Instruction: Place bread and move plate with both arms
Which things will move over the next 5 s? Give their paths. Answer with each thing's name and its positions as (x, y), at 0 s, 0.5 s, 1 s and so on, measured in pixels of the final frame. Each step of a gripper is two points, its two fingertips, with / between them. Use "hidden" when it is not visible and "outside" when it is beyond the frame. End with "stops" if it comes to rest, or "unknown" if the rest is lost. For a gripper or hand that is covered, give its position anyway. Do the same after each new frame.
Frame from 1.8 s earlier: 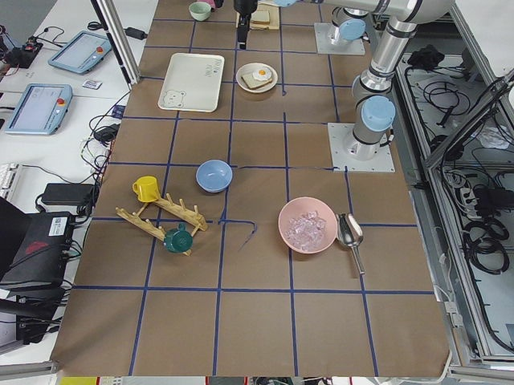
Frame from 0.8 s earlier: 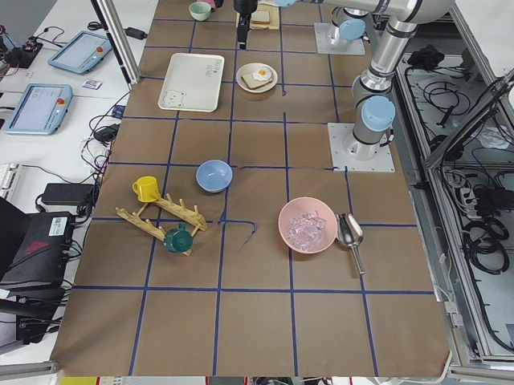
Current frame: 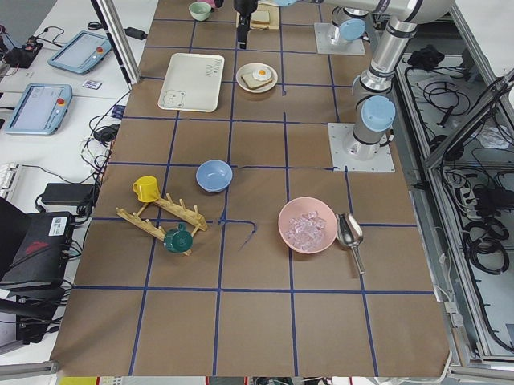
robot's right gripper: outside outside outside outside (245, 1)/outside (246, 11)/(249, 2) (247, 17)/(250, 9) (248, 21)/(251, 13) (249, 22)/(252, 15) stops

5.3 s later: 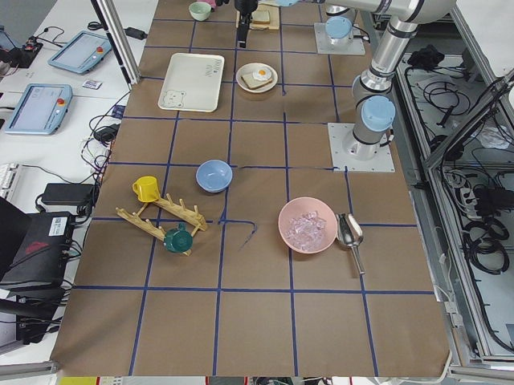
plain bread slice: (259, 17) (262, 14) (261, 8) (259, 20) (257, 36) (255, 51) (256, 57) (257, 64) (257, 68) (256, 71) (255, 73)
robot's left gripper: (243, 48)/(246, 31) (243, 47)/(246, 30) (243, 47)/(246, 30) (243, 47)/(246, 30) (243, 47)/(246, 30) (243, 47)/(246, 30) (244, 47)/(247, 29) (244, 47)/(247, 29) (244, 47)/(247, 29) (244, 47)/(247, 30) (249, 59)/(249, 41)
robot's right gripper: (251, 23)/(252, 19) (253, 18)/(254, 17) (253, 7)/(253, 6) (246, 2)/(246, 1) (243, 22)/(244, 22) (246, 46)/(247, 45) (251, 56)/(252, 55) (248, 61)/(249, 60) (244, 63)/(249, 59) (238, 56)/(247, 48) (243, 30)/(248, 19)

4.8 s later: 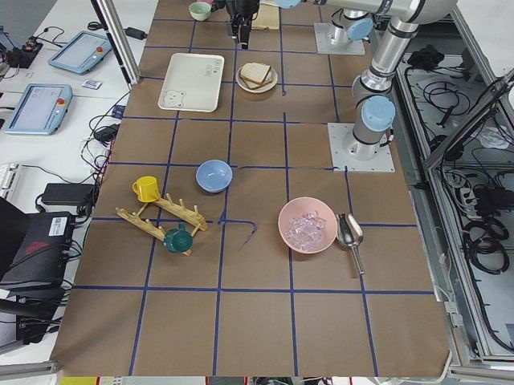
plain bread slice: (255, 73) (255, 73) (255, 73) (255, 73) (255, 74) (256, 76) (257, 77) (252, 73) (247, 70) (232, 67) (215, 64)
round cream plate: (257, 78) (257, 78) (257, 78) (257, 78) (257, 78) (258, 79) (259, 80) (254, 77) (249, 74) (234, 71) (217, 68)
bread slice with fried egg: (257, 78) (257, 78) (257, 78) (257, 78) (257, 78) (258, 80) (259, 81) (254, 78) (249, 74) (234, 71) (217, 68)
robot's left gripper: (246, 51)/(248, 33) (254, 68)/(252, 51) (265, 86)/(261, 72) (271, 95)/(266, 81) (269, 100)/(265, 87) (268, 99)/(266, 93) (265, 96)/(265, 94) (261, 92)/(261, 91) (256, 87)/(255, 87) (246, 85)/(245, 84) (223, 82)/(222, 81)
robot's right gripper: (240, 42)/(248, 33) (243, 19)/(244, 7) (241, 5)/outside (243, 2)/outside outside outside outside outside outside outside outside

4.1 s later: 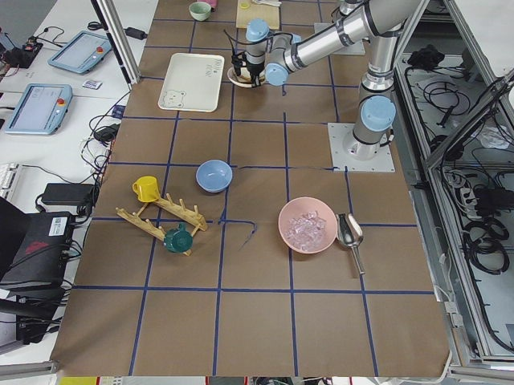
plain bread slice: (246, 69) (229, 66) (212, 64) (194, 69) (189, 72) stops
round cream plate: (248, 73) (231, 70) (214, 67) (197, 72) (192, 75) stops
bread slice with fried egg: (248, 74) (231, 71) (214, 68) (197, 73) (192, 76) stops
robot's left gripper: (254, 87)/(254, 86) (243, 85)/(242, 84) (218, 82)/(218, 82) (199, 86)/(199, 86) (198, 90)/(197, 89) (201, 87)/(197, 73) (220, 68)/(215, 49) (250, 54)/(243, 36) (254, 55)/(254, 39) (246, 55)/(249, 39) (243, 55)/(246, 39)

